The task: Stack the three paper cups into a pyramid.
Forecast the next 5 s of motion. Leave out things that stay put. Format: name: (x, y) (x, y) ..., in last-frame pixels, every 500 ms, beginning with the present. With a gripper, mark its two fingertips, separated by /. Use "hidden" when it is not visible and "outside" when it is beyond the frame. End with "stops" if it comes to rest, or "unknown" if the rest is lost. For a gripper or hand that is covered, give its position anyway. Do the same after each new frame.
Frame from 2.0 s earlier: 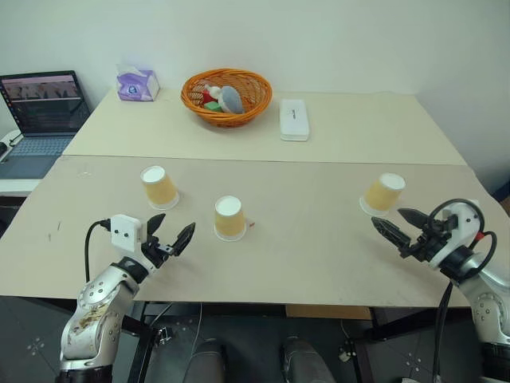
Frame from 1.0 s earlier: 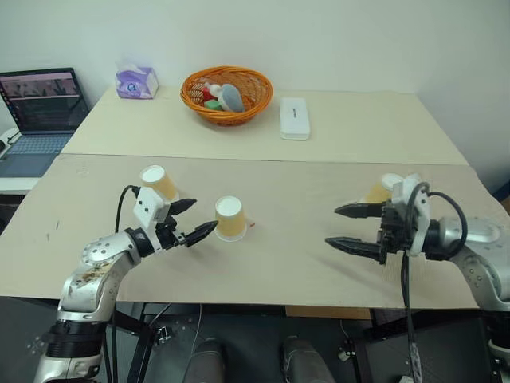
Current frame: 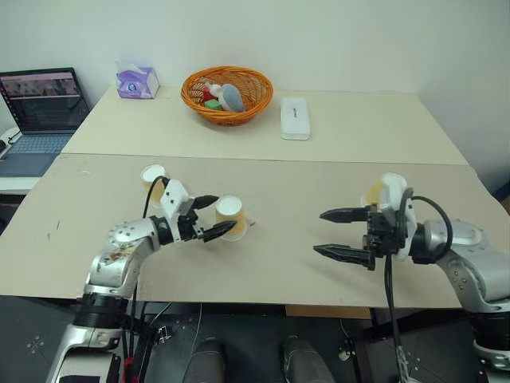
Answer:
yellow paper cup: (230, 219) (230, 216) (233, 177) (273, 199) (290, 210) (290, 213) (289, 210) (288, 207) (288, 213) stops
left gripper: (219, 197)/(237, 222) (224, 198)/(240, 216) (227, 161)/(244, 174) (269, 183)/(283, 199) (288, 193)/(301, 212) (289, 197)/(301, 216) (288, 186)/(301, 207) (287, 170)/(302, 192) (258, 140)/(279, 160) (203, 152)/(231, 162) (148, 164)/(183, 164)
right gripper: (320, 216)/(313, 247) (318, 212)/(310, 243) (315, 212)/(308, 243) (315, 215)/(307, 247) (317, 211)/(308, 243) (319, 210)/(308, 241) (325, 211)/(314, 241) (335, 211)/(323, 240) (336, 210)/(325, 239) (330, 210)/(319, 239) (324, 210)/(313, 239)

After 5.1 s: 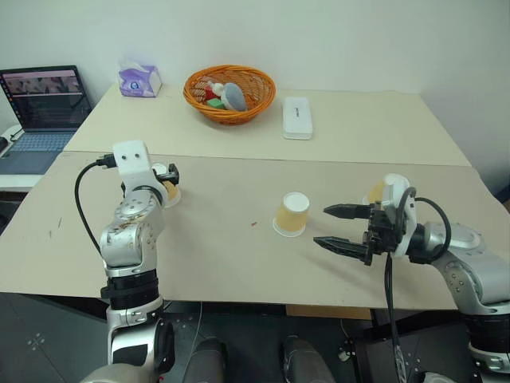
yellow paper cup: (160, 188) (178, 170) (200, 147) (241, 162) (244, 185) (248, 207) (251, 209) (254, 211) (255, 214) stops
left gripper: (137, 166)/(174, 164) (159, 155)/(191, 156) (186, 139)/(214, 143) (229, 152)/(249, 166) (235, 172)/(251, 188) (241, 191)/(253, 211) (245, 191)/(257, 213) (251, 187)/(263, 212) (254, 156)/(269, 179) (264, 136)/(276, 160) (288, 164)/(289, 200)
right gripper: (323, 210)/(312, 239) (323, 209)/(313, 238) (324, 209)/(314, 237) (325, 208)/(315, 236) (329, 208)/(319, 237) (333, 208)/(322, 237) (333, 209)/(322, 237) (334, 209)/(322, 238) (335, 207)/(323, 236) (375, 192)/(356, 215) (430, 177)/(400, 192)

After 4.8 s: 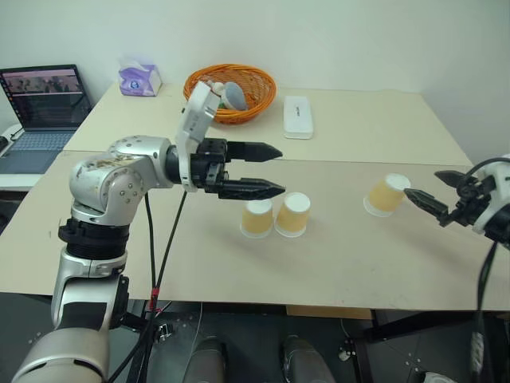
yellow paper cup: (382, 194) (382, 194) (382, 194) (382, 194) (386, 191) (387, 195) (387, 195) (386, 194) (386, 191) (360, 153) (295, 158)
left gripper: (283, 154)/(286, 189) (296, 178)/(294, 217) (288, 172)/(294, 211) (285, 176)/(293, 211) (284, 180)/(293, 214) (285, 182)/(295, 215) (284, 182)/(295, 215) (282, 181)/(293, 214) (273, 183)/(284, 215) (241, 180)/(254, 209) (243, 180)/(255, 210)
right gripper: (434, 173)/(404, 189) (423, 184)/(394, 195) (418, 176)/(389, 186) (408, 176)/(380, 185) (409, 173)/(381, 183) (409, 172)/(382, 181) (411, 172)/(386, 182) (405, 175)/(384, 184) (402, 176)/(383, 183) (381, 135)/(361, 147) (315, 132)/(301, 156)

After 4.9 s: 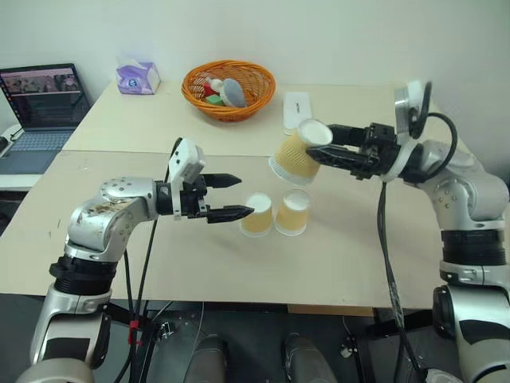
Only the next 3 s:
yellow paper cup: (300, 152) (277, 182) (277, 178) (277, 179) (277, 183) stops
left gripper: (242, 180)/(255, 210) (244, 181)/(257, 210) (247, 182)/(259, 210) (247, 182)/(260, 211) (247, 182)/(260, 211) (217, 156)/(235, 175) (186, 130)/(211, 139)
right gripper: (320, 127)/(305, 150) (295, 155)/(283, 181) (292, 152)/(281, 177) (291, 154)/(280, 178) (290, 157)/(280, 184) (339, 148)/(324, 167) (388, 140)/(367, 149)

